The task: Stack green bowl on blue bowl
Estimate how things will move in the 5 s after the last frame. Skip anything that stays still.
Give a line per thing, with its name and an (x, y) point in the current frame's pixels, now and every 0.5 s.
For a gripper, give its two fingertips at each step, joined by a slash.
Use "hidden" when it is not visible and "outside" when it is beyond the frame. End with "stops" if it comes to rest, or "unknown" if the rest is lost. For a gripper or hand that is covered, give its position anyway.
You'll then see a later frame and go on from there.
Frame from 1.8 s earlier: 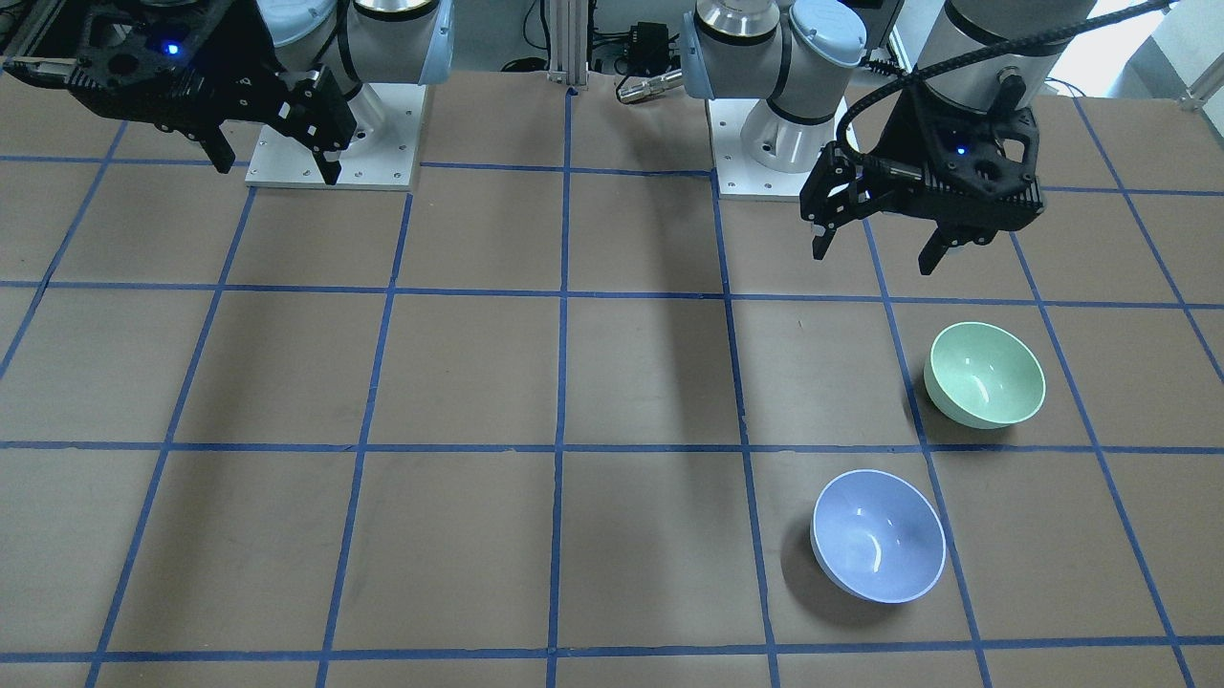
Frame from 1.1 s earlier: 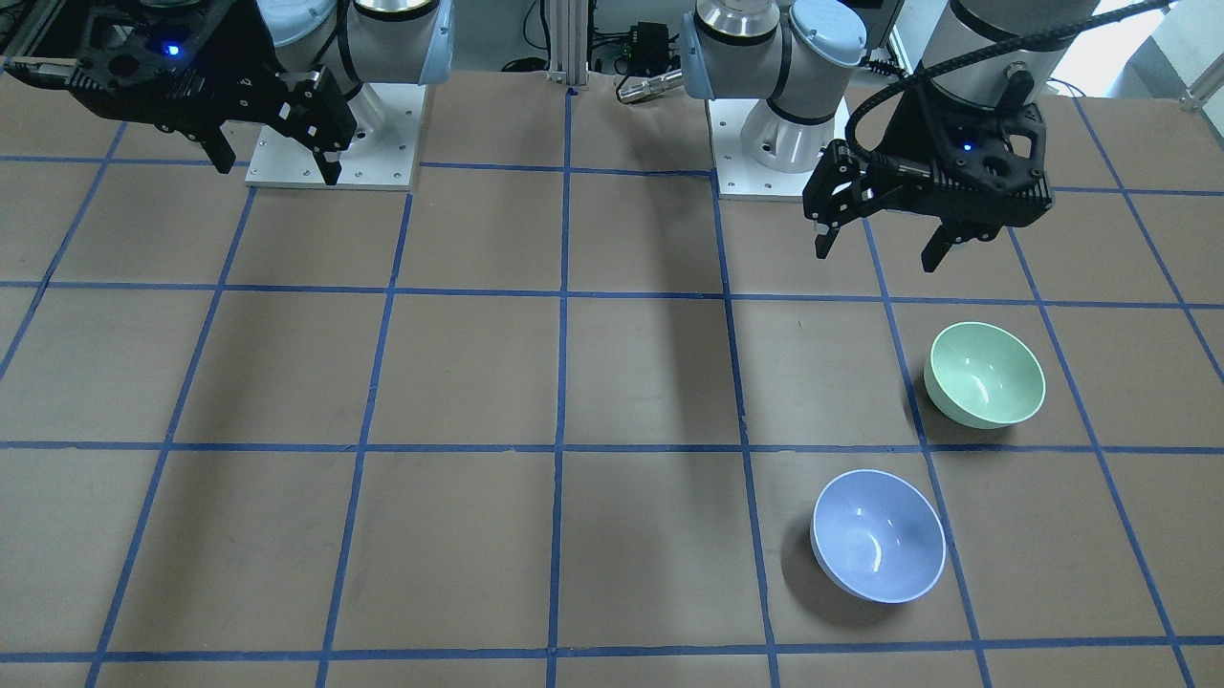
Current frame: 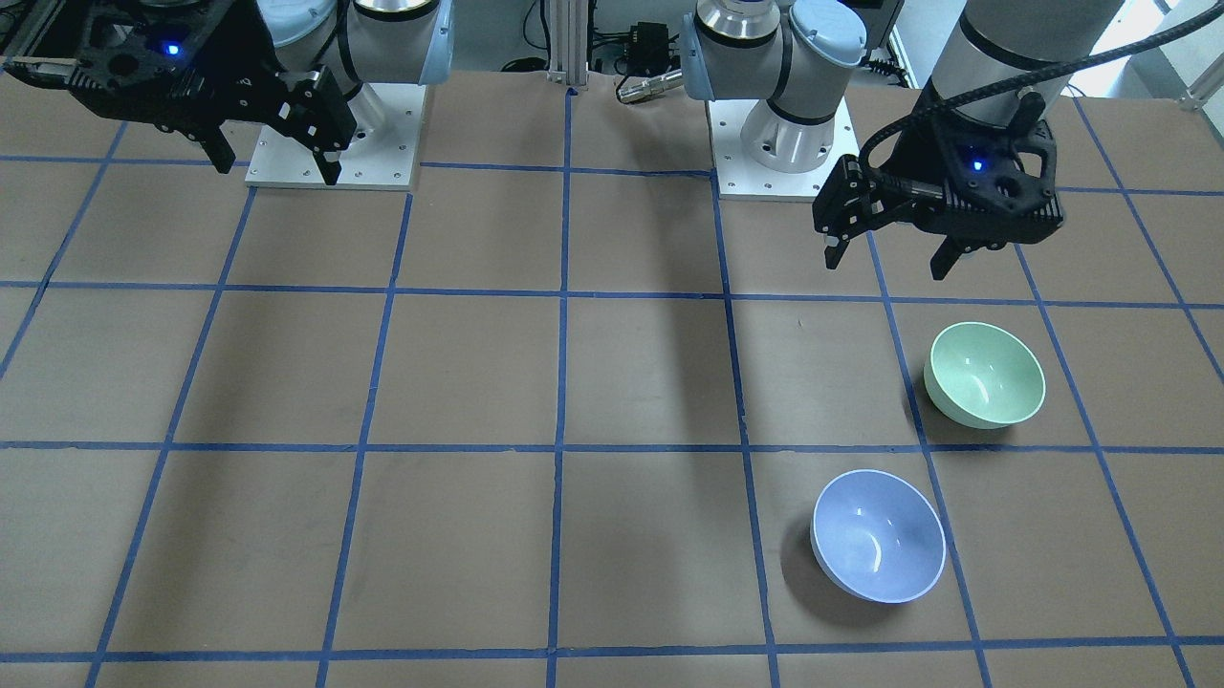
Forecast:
robot's left gripper: (928, 273)/(832, 263) (979, 277)/(884, 272) (1096, 292)/(1011, 293) (1131, 331)/(1056, 327) (1122, 363)/(1056, 358) (1076, 393)/(1014, 386) (1057, 399)/(998, 391) (1040, 394)/(984, 386) (1034, 389)/(978, 381) (1026, 391)/(978, 384) (1004, 391)/(994, 389)

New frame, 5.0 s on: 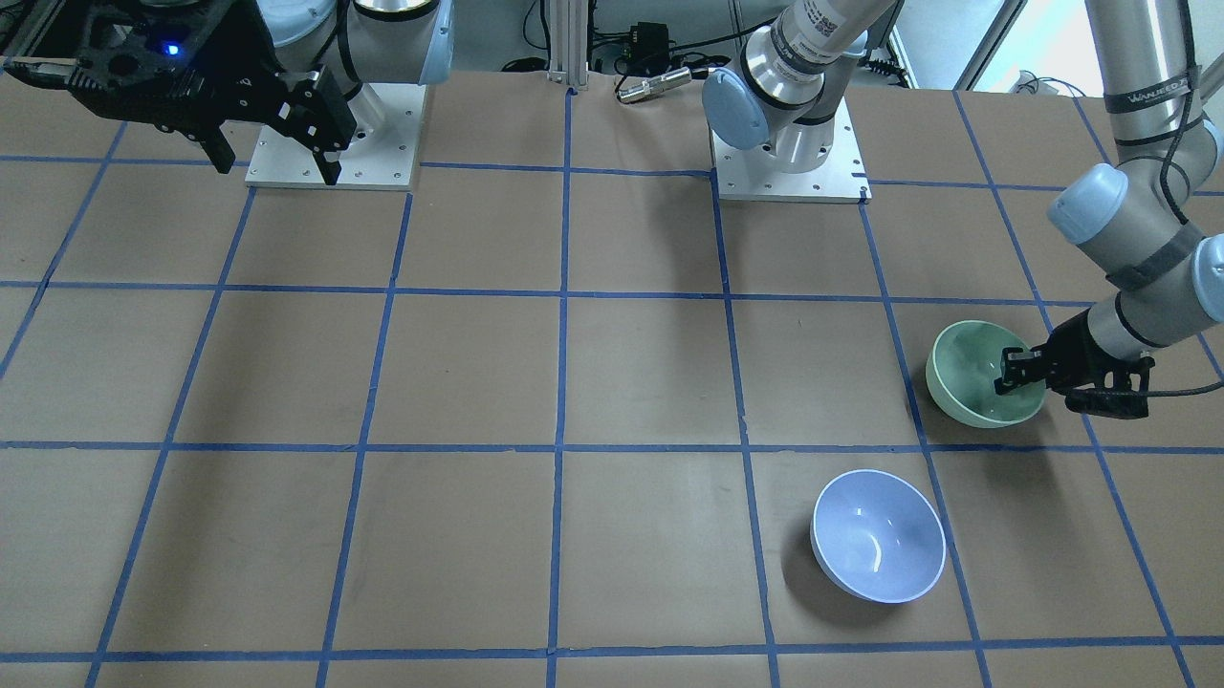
green bowl: (987, 375) (989, 375) (998, 376) (1009, 377) (1018, 383) (1025, 396) (1014, 418) (978, 455) (941, 493) (909, 521) (889, 529)
robot's left gripper: (1004, 391)/(994, 390) (1008, 392)/(999, 391) (1012, 393)/(1004, 392) (1031, 394)/(1025, 393) (1056, 393)/(1050, 393) (1065, 403)/(1059, 401) (1040, 442)/(1035, 441) (985, 496)/(979, 496) (960, 529)/(953, 529) (943, 520)/(937, 520) (944, 518)/(935, 518)

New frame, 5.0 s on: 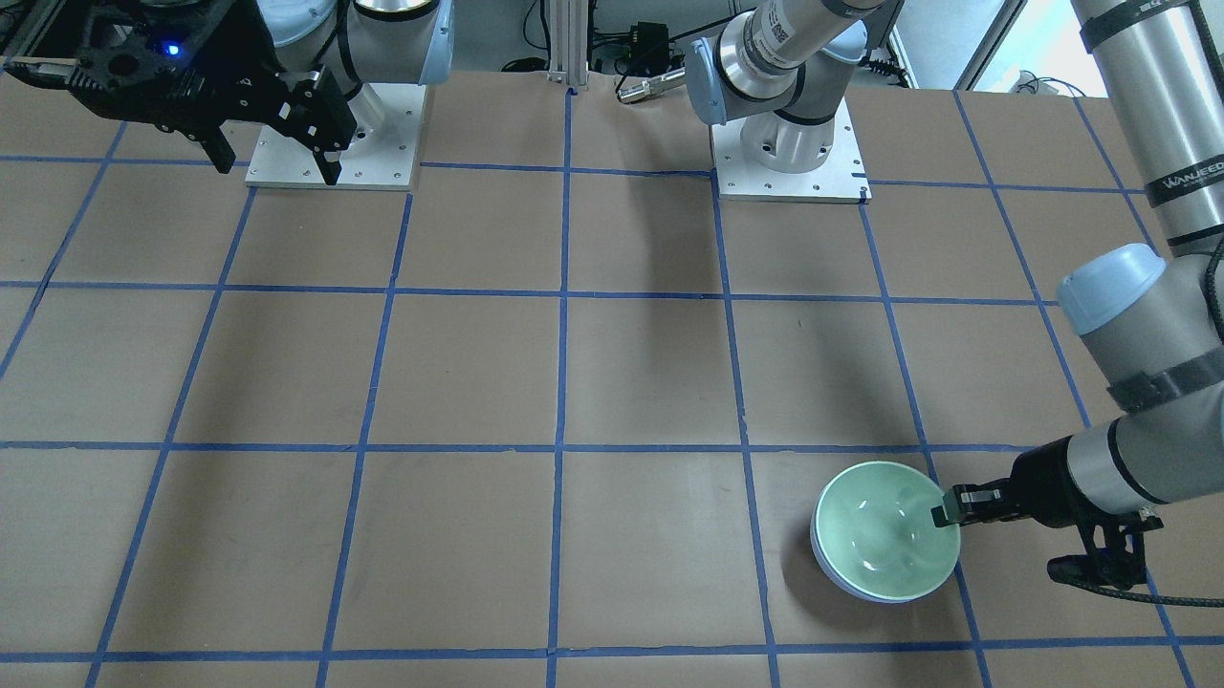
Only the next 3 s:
robot's left gripper: (944, 518)/(934, 518) (968, 514)/(926, 514) (997, 461)/(921, 461) (946, 378)/(853, 375) (914, 267)/(816, 259) (898, 218)/(801, 207) (914, 238)/(814, 227)

